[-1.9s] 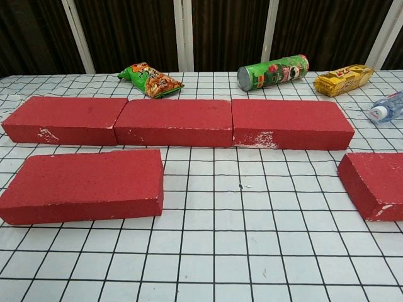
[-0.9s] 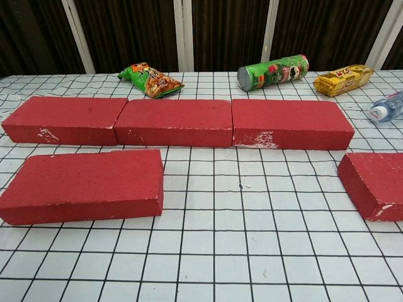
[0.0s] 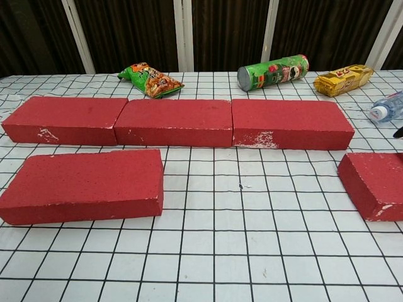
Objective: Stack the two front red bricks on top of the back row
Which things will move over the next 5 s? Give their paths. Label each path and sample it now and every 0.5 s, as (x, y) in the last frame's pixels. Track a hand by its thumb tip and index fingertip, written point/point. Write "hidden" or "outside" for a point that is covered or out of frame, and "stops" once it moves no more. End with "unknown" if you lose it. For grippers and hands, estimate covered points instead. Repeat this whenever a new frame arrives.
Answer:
red brick with chipped corner: (402, 186) (402, 186) (402, 184) (402, 182) (397, 133) (324, 85) (269, 90) (237, 95) (240, 96) (240, 98) (237, 101)
right robot hand: (402, 196)/(394, 136) (402, 204)/(397, 142) (402, 208)/(396, 148) (402, 205)/(400, 151) (402, 156)/(389, 103) (334, 99)/(313, 61) (272, 103)/(260, 70) (236, 107)/(229, 76) (238, 108)/(233, 78) (238, 110)/(232, 79) (235, 113)/(230, 82)

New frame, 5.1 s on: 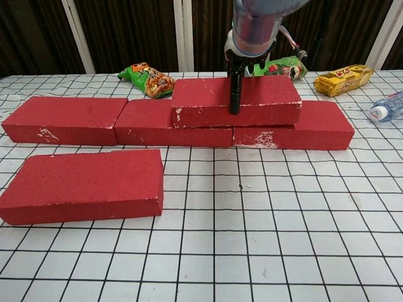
right robot hand: (234, 113)/(229, 82) (234, 114)/(229, 82) (231, 112)/(227, 80) (248, 98)/(241, 61) (346, 72)/(336, 27) outside outside outside outside outside outside
left robot hand: outside outside outside outside outside outside outside (18, 193)/(68, 126) (42, 204)/(89, 139) (55, 209)/(99, 144) (58, 210)/(99, 148)

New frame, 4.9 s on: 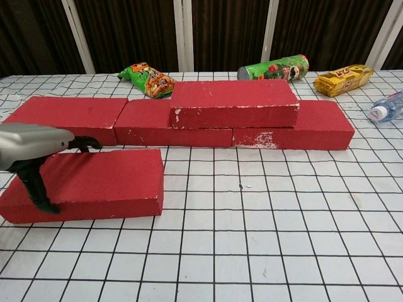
red brick: (86, 186) (82, 182) (76, 152) (66, 88) (71, 78) (83, 85) (93, 94) (101, 98) (107, 100) (111, 102) (115, 103)
left robot hand: (58, 211)/(100, 148) (57, 206)/(96, 150) (45, 171)/(93, 119) (34, 103)/(81, 59) (43, 89)/(85, 51) (58, 95)/(97, 61) (69, 103)/(107, 71) (78, 107)/(114, 75) (85, 109)/(119, 78) (90, 110)/(123, 79) (94, 112)/(126, 81)

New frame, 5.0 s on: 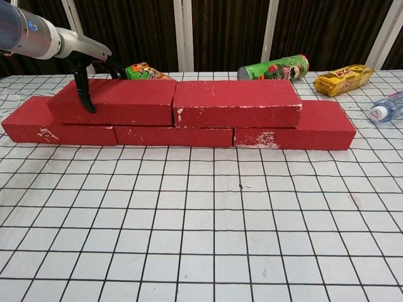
left robot hand: (94, 112)/(126, 81) (93, 113)/(125, 81) (94, 112)/(126, 80) (97, 110)/(129, 78) (97, 112)/(130, 79) (97, 113)/(131, 79) (96, 115)/(132, 80) (96, 111)/(132, 75) (49, 101)/(95, 49) (20, 94)/(72, 33) outside

